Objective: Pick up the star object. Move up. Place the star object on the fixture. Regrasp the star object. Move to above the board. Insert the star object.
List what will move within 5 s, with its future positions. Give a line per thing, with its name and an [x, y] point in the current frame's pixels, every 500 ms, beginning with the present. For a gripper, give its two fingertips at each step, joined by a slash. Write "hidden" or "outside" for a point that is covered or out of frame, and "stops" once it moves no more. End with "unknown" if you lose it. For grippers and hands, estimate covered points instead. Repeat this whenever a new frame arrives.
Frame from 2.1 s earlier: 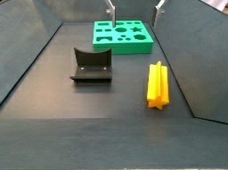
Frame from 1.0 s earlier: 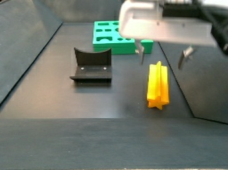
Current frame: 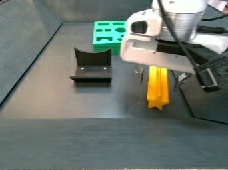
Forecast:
yellow star peg: [158, 86] [158, 86] [158, 86] [160, 86] [163, 86] [163, 85] [164, 81] [169, 70] [173, 55] [182, 36] [174, 29]
gripper: [142, 82]/[173, 89] [145, 83]/[174, 88] [146, 86]/[174, 90] [154, 86]/[166, 88] [154, 85]/[167, 87] [153, 86]/[166, 88] [155, 81]/[167, 83] [158, 70]/[171, 72] [161, 57]/[176, 59] [166, 39]/[183, 41] [161, 32]/[177, 33]

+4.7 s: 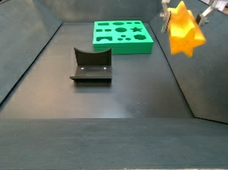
yellow star peg: [185, 30] [166, 28] [149, 28] [133, 27] [119, 22] [106, 19] [96, 23] [93, 38] [91, 50] [91, 52] [91, 52]
gripper: [168, 32]/[185, 34] [154, 32]/[169, 32] [138, 31]/[152, 31] [126, 31]/[139, 31] [111, 20]/[125, 21] [99, 16]/[113, 16] [87, 15]/[100, 16] [86, 32]/[99, 32] [86, 52]/[97, 52] [86, 52]/[97, 52] [77, 47]/[103, 47]

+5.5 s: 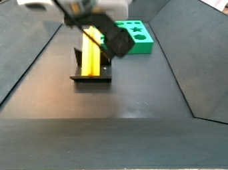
gripper: [73, 26]/[102, 27] [70, 4]/[100, 3] outside outside outside outside outside outside [75, 2]/outside [77, 24]/[105, 23] [80, 42]/[105, 40]

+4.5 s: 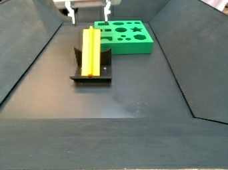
yellow star peg: [91, 52] [91, 52] [83, 37] [78, 23] [87, 14] [96, 4] hidden hidden hidden hidden [130, 1]
gripper: [77, 24]/[105, 23] [80, 42]/[105, 40] [81, 34]/[93, 33] [70, 9]/[85, 9] outside outside outside outside outside outside outside

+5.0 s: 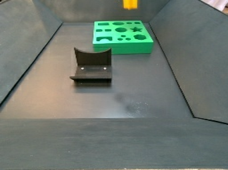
yellow star peg: [130, 1] [135, 4] [136, 7] [136, 10] [136, 12] [137, 12] [137, 13] [137, 13] [137, 13] [140, 13] [140, 12]
gripper: outside outside outside outside outside outside outside outside outside outside [139, 2]/[148, 2]

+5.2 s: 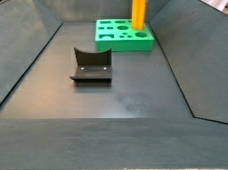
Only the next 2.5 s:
yellow star peg: [139, 12] [136, 16] [134, 19] [133, 20] stops
green board with shaped holes: [124, 35] [121, 35] [119, 36] [118, 36] stops
gripper: [136, 2]/[144, 3] [130, 11]/[137, 13] [131, 12]/[139, 13] stops

